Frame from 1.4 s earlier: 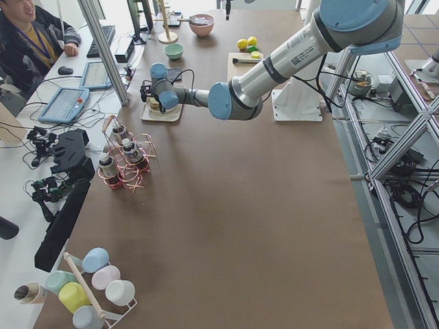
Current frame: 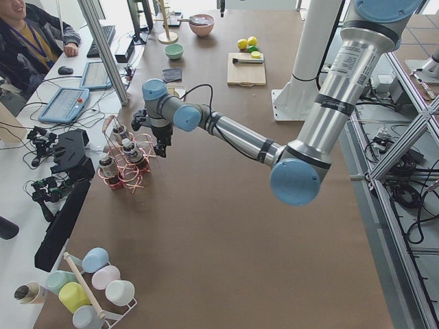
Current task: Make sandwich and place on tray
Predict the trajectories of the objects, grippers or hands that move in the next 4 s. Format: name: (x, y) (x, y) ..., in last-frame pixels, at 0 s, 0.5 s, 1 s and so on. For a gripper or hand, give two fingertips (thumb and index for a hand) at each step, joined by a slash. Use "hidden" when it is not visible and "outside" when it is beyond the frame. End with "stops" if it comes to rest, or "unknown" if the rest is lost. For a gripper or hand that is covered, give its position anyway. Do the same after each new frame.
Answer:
person's hand: (70, 53)/(73, 56) (69, 53)/(73, 56) (70, 51)/(75, 53) (71, 50)/(77, 49) (73, 47)/(80, 45) (78, 44)/(85, 42) (83, 41)/(90, 39) stops
robot's left gripper: (164, 157)/(169, 147) (181, 194)/(187, 179) (195, 213)/(201, 194) (207, 217)/(215, 193) (213, 224)/(219, 200) (213, 231)/(218, 206) stops
robot's right gripper: (222, 17)/(222, 13) (224, 8)/(223, 2) (227, 4)/outside outside stops

